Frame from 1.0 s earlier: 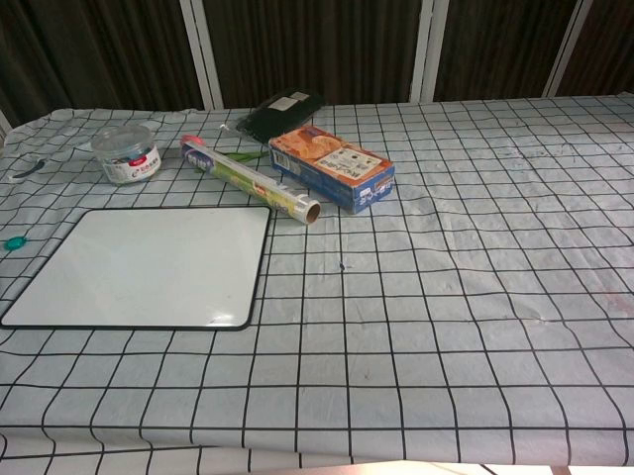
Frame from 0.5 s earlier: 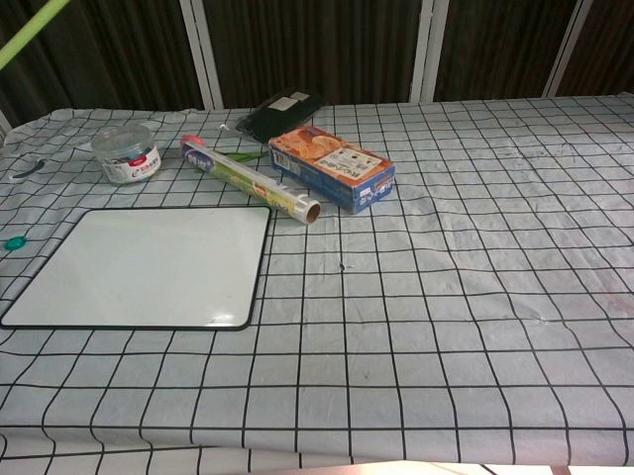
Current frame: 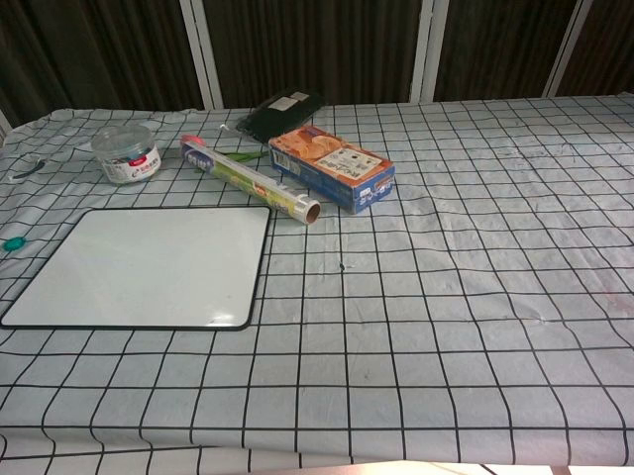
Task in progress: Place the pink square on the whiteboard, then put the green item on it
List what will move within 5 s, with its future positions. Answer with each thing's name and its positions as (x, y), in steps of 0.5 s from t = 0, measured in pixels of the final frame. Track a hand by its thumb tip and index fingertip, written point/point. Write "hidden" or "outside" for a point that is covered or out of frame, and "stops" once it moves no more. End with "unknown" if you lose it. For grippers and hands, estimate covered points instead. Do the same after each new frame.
pink patterned square: hidden hidden (30, 260) (66, 249) (113, 250) (132, 267) (134, 275) stops
robot hand: outside outside (15, 276)/(33, 248) (52, 266)/(67, 238) (100, 270)/(115, 237) (118, 283)/(138, 225) (85, 242)/(104, 189) (47, 236)/(60, 211) (27, 244)/(37, 229) (23, 250)/(31, 236) (18, 251)/(25, 240)

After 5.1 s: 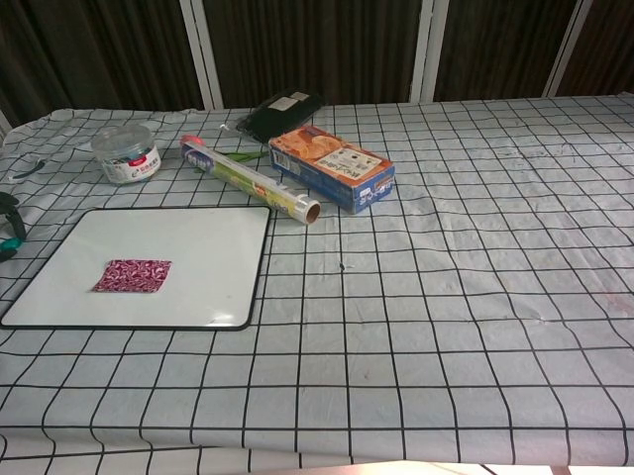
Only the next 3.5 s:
green round magnet: (10, 244) (3, 239) (24, 238) (59, 244) (127, 246) (144, 262) (142, 272) (142, 272)
robot hand: (17, 251)/(24, 240) (9, 246)/(16, 234) (27, 247)/(37, 233) (61, 255)/(74, 237) (130, 256)/(141, 238) (144, 270)/(157, 250) (109, 268)/(133, 229) (0, 226)/(30, 173)

